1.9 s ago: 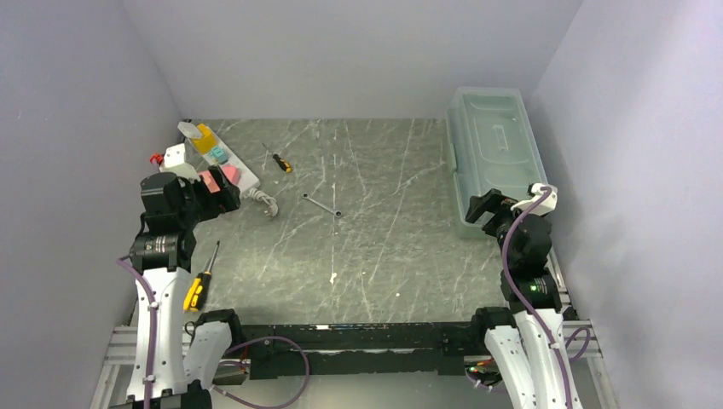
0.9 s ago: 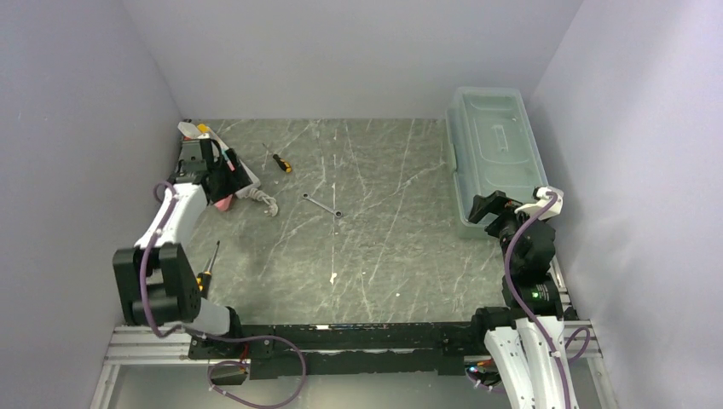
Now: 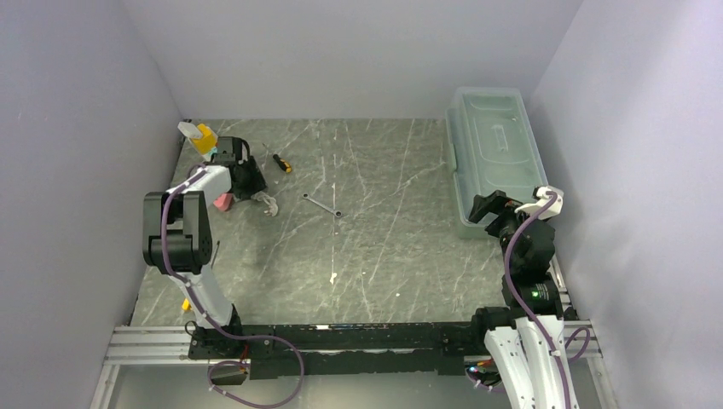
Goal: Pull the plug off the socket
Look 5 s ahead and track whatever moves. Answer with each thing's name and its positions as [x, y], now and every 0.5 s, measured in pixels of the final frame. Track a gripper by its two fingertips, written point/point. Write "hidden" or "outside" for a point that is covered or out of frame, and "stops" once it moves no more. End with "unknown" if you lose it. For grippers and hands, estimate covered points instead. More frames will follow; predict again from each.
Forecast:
white power strip: [224, 159] [224, 160] [226, 162] [262, 188] [299, 215] [302, 217] [302, 217] [302, 217] [302, 217] [302, 217] [322, 227]
yellow cube adapter: [204, 139] [203, 139] [206, 140] [240, 165] [275, 190] [277, 192] [277, 192] [277, 192] [277, 192] [277, 192] [297, 202]
white charger plug: [189, 130] [188, 131] [191, 132] [227, 157] [263, 183] [264, 186] [264, 186] [264, 186] [264, 186] [264, 186] [284, 197]
teal plug adapter: hidden [218, 155] [220, 156] [257, 181] [293, 207] [297, 209] [297, 209] [297, 209] [297, 209] [297, 209] [317, 219]
pink triangular adapter: [221, 186] [224, 185] [227, 188] [263, 216] [300, 244] [304, 245] [304, 245] [304, 245] [304, 245] [305, 244] [323, 257]
robot's left gripper: [250, 197]/[265, 190] [255, 195]/[264, 191] [261, 200]/[269, 197] [288, 233]/[295, 230] [346, 264]/[346, 264] [377, 273]/[386, 275] [309, 187]/[337, 184] [226, 178]/[248, 163] [211, 189]/[231, 173] [213, 189]/[233, 173] [220, 188]/[239, 171]
robot's right gripper: [478, 196]/[510, 208] [477, 196]/[510, 208] [477, 196]/[510, 209] [477, 196]/[509, 208] [468, 198]/[500, 208] [460, 200]/[491, 207] [442, 201]/[472, 201] [368, 219]/[391, 204] [346, 257]/[364, 240] [341, 252]/[348, 244] [365, 266]/[371, 263]

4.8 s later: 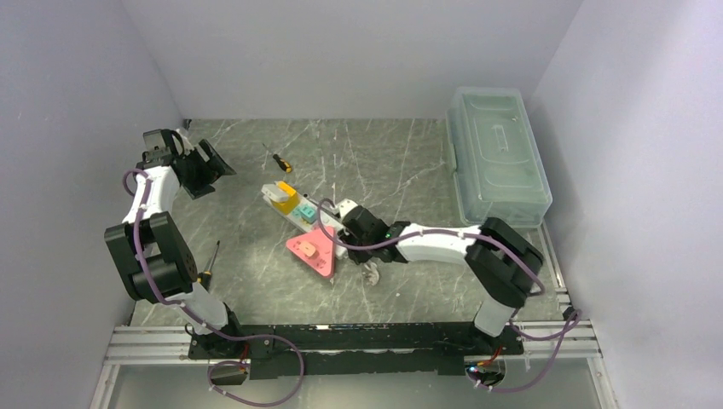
white power strip: [312, 221] [344, 238] stops
yellow cube adapter: [286, 198] [322, 212] [322, 212] [322, 212] [323, 212] [323, 212] [323, 212] [323, 212] [325, 212] stops
white charger plug: [273, 192] [309, 208] [310, 208] [313, 206] [317, 204] [320, 202] [320, 202] [320, 202] [322, 197] stops
teal plug adapter: [307, 212] [340, 233] hidden hidden hidden [343, 232] stops
pink triangular adapter: [315, 250] [341, 273] stops
robot's left gripper: [215, 188]/[234, 172] [242, 190]/[261, 175] [244, 187]/[262, 172] [257, 192]/[275, 178] [266, 198]/[283, 185] [293, 206]/[305, 197] [305, 206]/[311, 201] [309, 206]/[314, 203] [313, 207]/[318, 204] [316, 212]/[321, 208] [318, 211]/[321, 209]
robot's right gripper: [352, 255]/[357, 251] [372, 284]/[394, 274] [327, 237]/[352, 216] [308, 220]/[326, 198] [314, 207]/[326, 195] [314, 208]/[325, 198] [315, 208]/[324, 199] [316, 207]/[324, 200] [320, 204]/[325, 200] stops

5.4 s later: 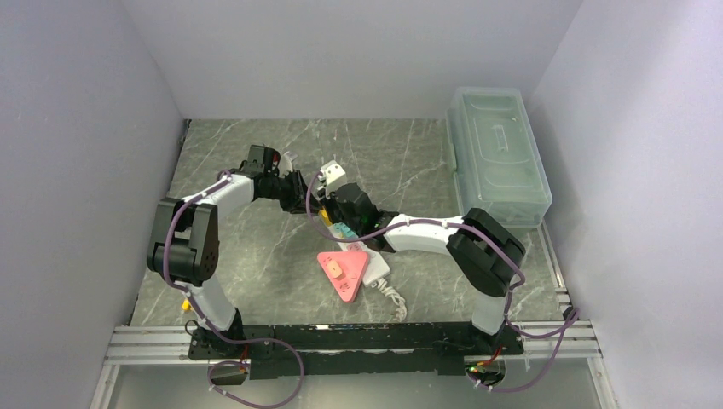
white power strip: [349, 237] [350, 237] [352, 237] [353, 238] [355, 239] [356, 241] [364, 240] [375, 239] [372, 233] stops
yellow cube adapter: [330, 212] [331, 212] [334, 212] [335, 213] [338, 214] [338, 217] [344, 215] [351, 212] [348, 208] stops
teal plug adapter: [347, 230] [348, 230] [349, 231] [350, 233] [352, 234] hidden hidden [374, 236] stops
pink triangular adapter: [345, 272] [345, 272] [346, 272] [346, 272] [348, 273] [349, 276] [357, 277] [368, 279] stops
robot's left gripper: [319, 211]/[322, 208] [319, 211]/[322, 208] [320, 210]/[323, 208] [322, 211]/[324, 209] [324, 211]/[327, 209] [325, 213]/[328, 211] [299, 200]/[317, 197] [317, 210]/[334, 205] [317, 204]/[332, 196] [326, 204]/[335, 196] [331, 201]/[335, 197]
robot's right gripper: [322, 203]/[327, 199] [323, 201]/[328, 198] [323, 202]/[328, 199] [325, 203]/[330, 200] [329, 203]/[334, 200] [328, 206]/[333, 203] [336, 202]/[341, 200] [348, 204]/[353, 201] [346, 200]/[350, 197] stops

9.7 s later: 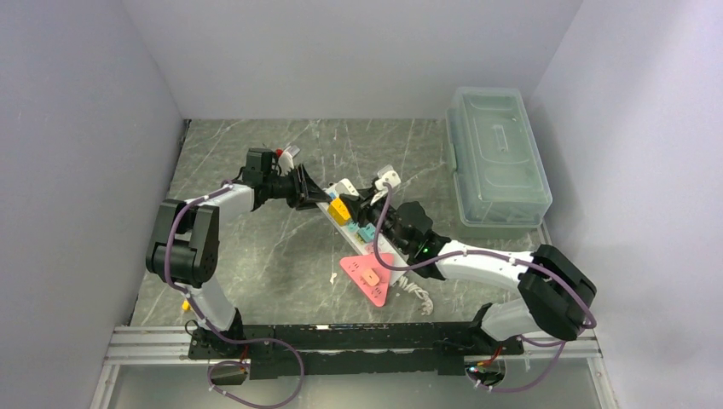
white charger plug: hidden [401, 150] hidden [415, 201] hidden [415, 201] stops
robot's right gripper: [340, 195]/[345, 192] [398, 162]/[404, 162] [413, 195]/[419, 194] [402, 194]/[428, 194] [350, 197]/[375, 180] [323, 216]/[346, 193] [325, 213]/[348, 192] [324, 211]/[340, 199] [326, 213]/[342, 200] [325, 214]/[341, 200] [333, 213]/[347, 202]

